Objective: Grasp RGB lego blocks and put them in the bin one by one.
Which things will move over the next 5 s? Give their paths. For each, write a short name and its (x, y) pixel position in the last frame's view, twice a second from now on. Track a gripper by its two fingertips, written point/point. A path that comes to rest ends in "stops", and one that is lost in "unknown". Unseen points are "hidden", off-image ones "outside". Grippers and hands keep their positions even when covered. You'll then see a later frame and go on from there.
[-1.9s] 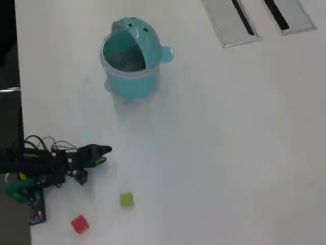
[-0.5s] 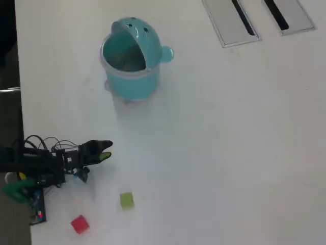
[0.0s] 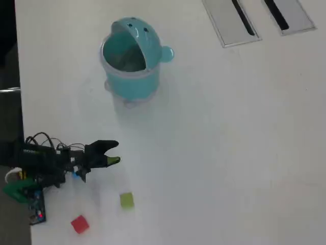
blue block: (78, 171) (78, 171) (78, 171) hidden hidden hidden (74, 169) (71, 168) (71, 168) (72, 167) (72, 166)
gripper: (120, 146)/(120, 155) (123, 153)/(123, 163) (119, 147)/(118, 160) (119, 154)/(117, 167) (119, 168)/(114, 181) (112, 188)/(104, 200) (103, 205)/(93, 214) (96, 215)/(85, 223) (87, 219)/(76, 225) (87, 215)/(76, 221) (90, 219)/(79, 226)

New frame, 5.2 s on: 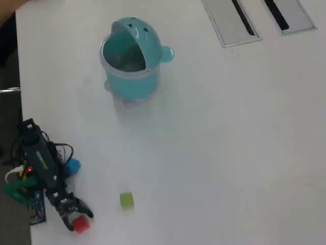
red block: (80, 225) (81, 227) (89, 218) (108, 191) (114, 149) (112, 97) (110, 46) hidden hidden hidden hidden
gripper: (90, 220)/(79, 227) (89, 228)/(83, 232) (98, 218)/(92, 223) (119, 188)/(115, 195) (126, 130)/(127, 135) (107, 68)/(112, 72) (109, 39)/(115, 41) (117, 43)/(124, 46) (110, 46)/(118, 50) (126, 73)/(133, 80) (130, 120)/(134, 127)

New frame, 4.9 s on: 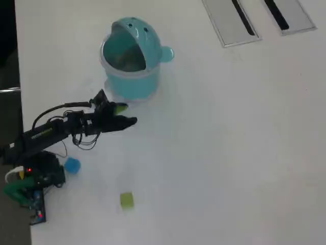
green block: (127, 200) (127, 200) (127, 200) (127, 200) (127, 200) (129, 196) (131, 193) (136, 173) (133, 137) (129, 106) (121, 87)
gripper: (132, 109)/(136, 117) (120, 146)/(124, 153) (118, 171)/(122, 179) (121, 185)/(124, 194) (122, 189)/(125, 198) (124, 194)/(126, 202) (124, 196)/(126, 202) (136, 173)/(138, 179) (133, 133)/(136, 138) (127, 105)/(131, 109) (119, 87)/(123, 91)

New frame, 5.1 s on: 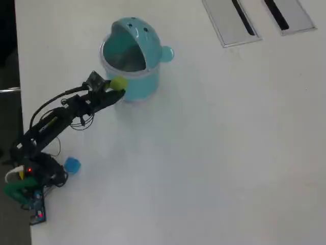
green block: (119, 84) (113, 57) (120, 61) (128, 66) (130, 67) stops
gripper: (117, 83)/(122, 87) (112, 58)/(117, 60) (119, 51)/(124, 52) (118, 57)/(125, 60) (117, 93)/(123, 97) (110, 113)/(116, 118) (107, 134)/(113, 140) (98, 151)/(104, 157) (92, 163)/(97, 171) (75, 163)/(80, 172) (69, 163)/(75, 171)

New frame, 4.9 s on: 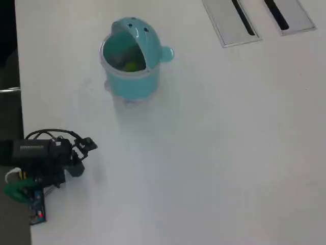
blue block: hidden (71, 166) (72, 167) (72, 167) (72, 167) (73, 168) (83, 165) (101, 141) (116, 107) (111, 67) (121, 55)
gripper: (70, 163)/(76, 171) (67, 163)/(74, 170) (66, 164)/(73, 170) (76, 158)/(83, 164) (64, 161)/(72, 167) (70, 165)/(75, 169) (80, 161)/(84, 165) (100, 142)/(103, 145) (117, 103)/(121, 107) (107, 59)/(112, 63) (119, 50)/(124, 54)

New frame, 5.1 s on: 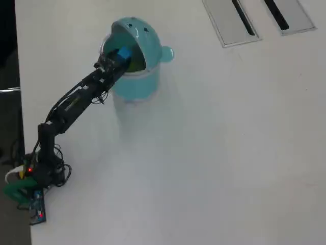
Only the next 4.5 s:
gripper: (122, 51)/(127, 54) (118, 43)/(126, 47) (112, 41)/(120, 47) (106, 48)/(114, 55) (102, 58)/(110, 66) (106, 77)/(113, 87) (105, 86)/(112, 97) (114, 107)/(119, 117) (114, 123)/(118, 131) (112, 135)/(113, 141)

